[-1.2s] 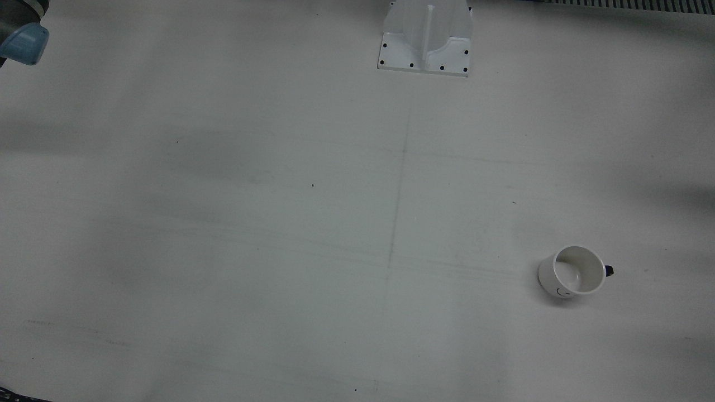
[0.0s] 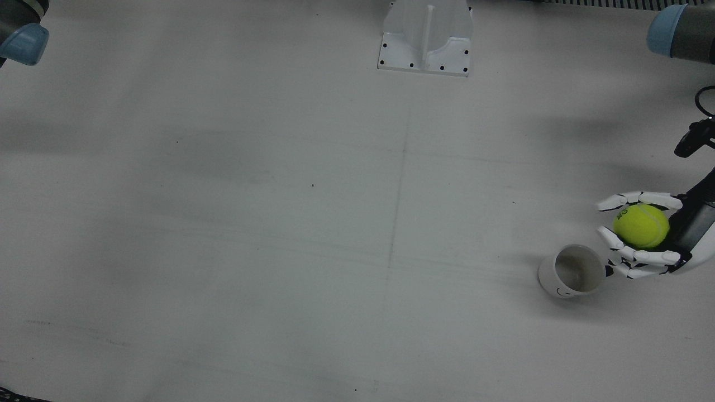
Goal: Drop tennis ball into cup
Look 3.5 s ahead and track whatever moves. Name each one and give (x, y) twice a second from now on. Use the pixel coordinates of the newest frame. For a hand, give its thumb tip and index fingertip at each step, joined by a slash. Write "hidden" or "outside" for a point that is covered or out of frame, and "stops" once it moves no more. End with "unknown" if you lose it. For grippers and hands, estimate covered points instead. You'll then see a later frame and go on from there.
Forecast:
yellow tennis ball: (641, 227) (617, 231) (613, 238) (644, 248) (662, 254) (644, 253) (619, 256) (573, 274)
five-fingered robot hand: (598, 207)/(599, 228) (575, 212)/(575, 234) (571, 219)/(571, 242) (597, 227)/(600, 252) (613, 232)/(620, 267) (605, 228)/(619, 297) (599, 224)/(619, 322) (599, 221)/(623, 325)

